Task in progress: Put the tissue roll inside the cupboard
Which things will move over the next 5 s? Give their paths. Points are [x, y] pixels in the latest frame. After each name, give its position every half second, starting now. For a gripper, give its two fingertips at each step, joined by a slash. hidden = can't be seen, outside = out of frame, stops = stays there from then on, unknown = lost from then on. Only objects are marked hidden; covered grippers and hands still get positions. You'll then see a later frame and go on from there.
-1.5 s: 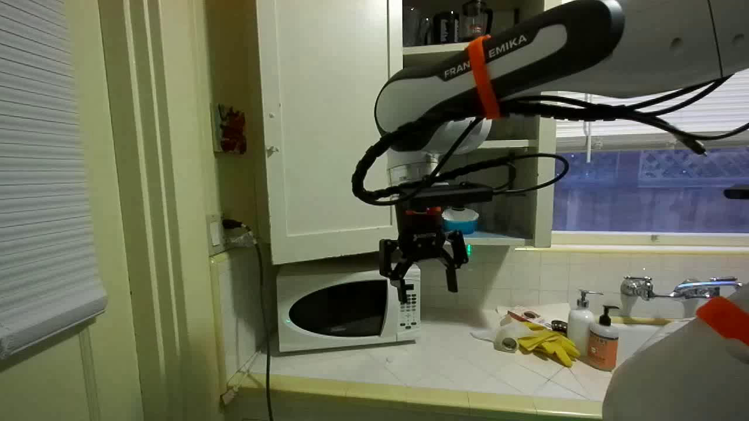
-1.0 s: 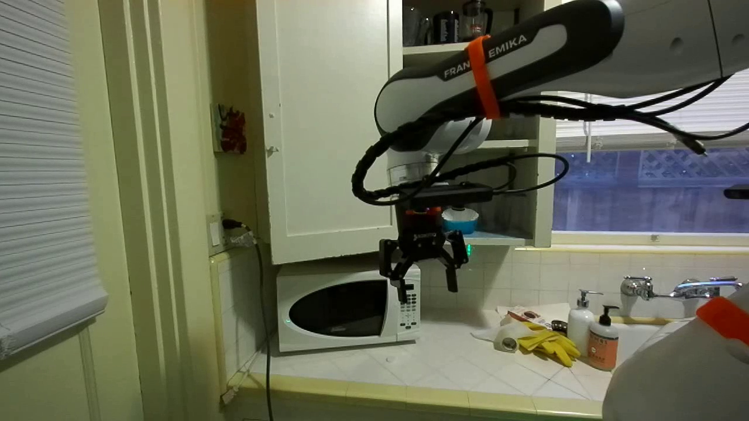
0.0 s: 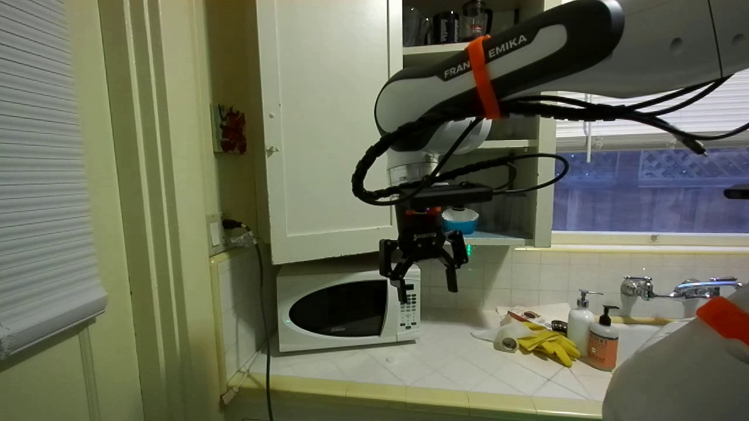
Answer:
gripper: [453, 291]/[407, 302] [461, 286]/[419, 296] [513, 297]/[477, 311] [543, 317]/[509, 334] [556, 324]/[532, 347] [578, 340]/[559, 364] [564, 334]/[549, 356] [529, 315]/[522, 338] [524, 305]/[520, 330] [514, 312]/[508, 336] [515, 317]/[509, 342]

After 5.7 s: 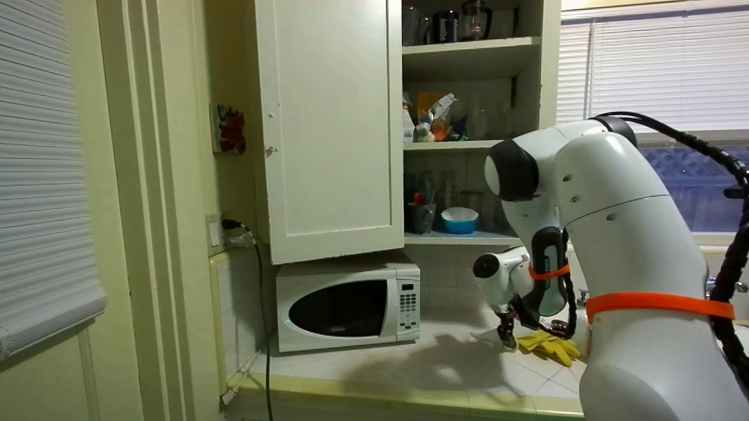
white tissue roll: [507, 339] [507, 339] [507, 339] [506, 339] [504, 339] [500, 337] [495, 335] [494, 307] [507, 271] [501, 231] [498, 206]
gripper: [517, 313]/[511, 338] [512, 312]/[508, 338] [515, 319]/[511, 345] [511, 317]/[507, 342] [509, 323]/[506, 342] [512, 328]/[511, 333] [504, 319]/[503, 324] [492, 299]/[492, 303] [512, 266]/[512, 271] [507, 225]/[504, 229] [504, 199]/[500, 202]

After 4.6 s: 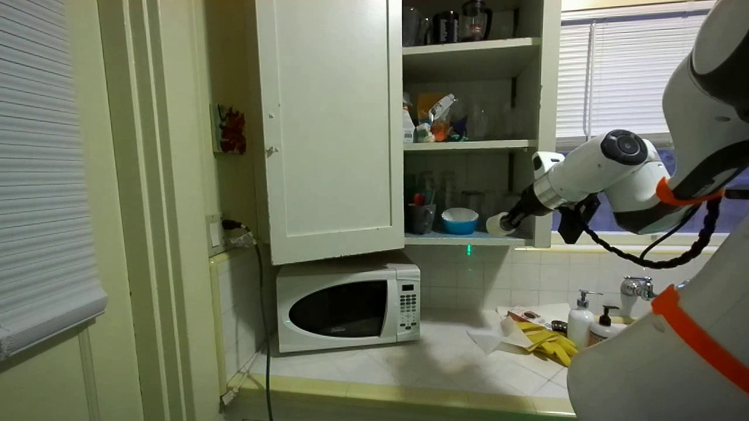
white tissue roll: [499, 225] [497, 200] [489, 161] [500, 141] [509, 126] [500, 114] [497, 118] [493, 120] [487, 118] [481, 123] [479, 125]
gripper: [505, 219]/[502, 223] [505, 199]/[501, 202] [497, 158]/[492, 161] [518, 124]/[512, 127] [525, 124]/[519, 126] [510, 111]/[504, 112] [510, 111]/[504, 112] [505, 120]/[500, 121] [499, 118]/[493, 119] [494, 126]/[489, 127] [492, 128]/[486, 129]

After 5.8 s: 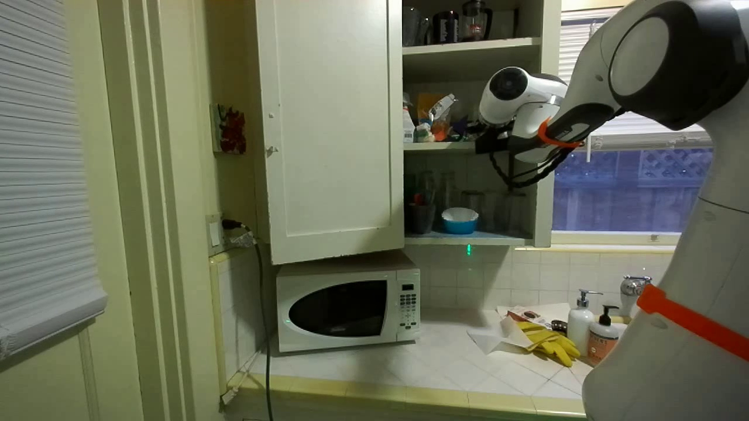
gripper: [495, 130]/[479, 133] [502, 126]/[473, 131] [503, 124]/[474, 129] [497, 126]/[483, 129] [494, 129]/[489, 130] [486, 129]/[482, 130] [487, 130]/[473, 133] [494, 128]/[466, 136] [498, 124]/[470, 132] [501, 123]/[473, 131] [511, 115]/[481, 125]

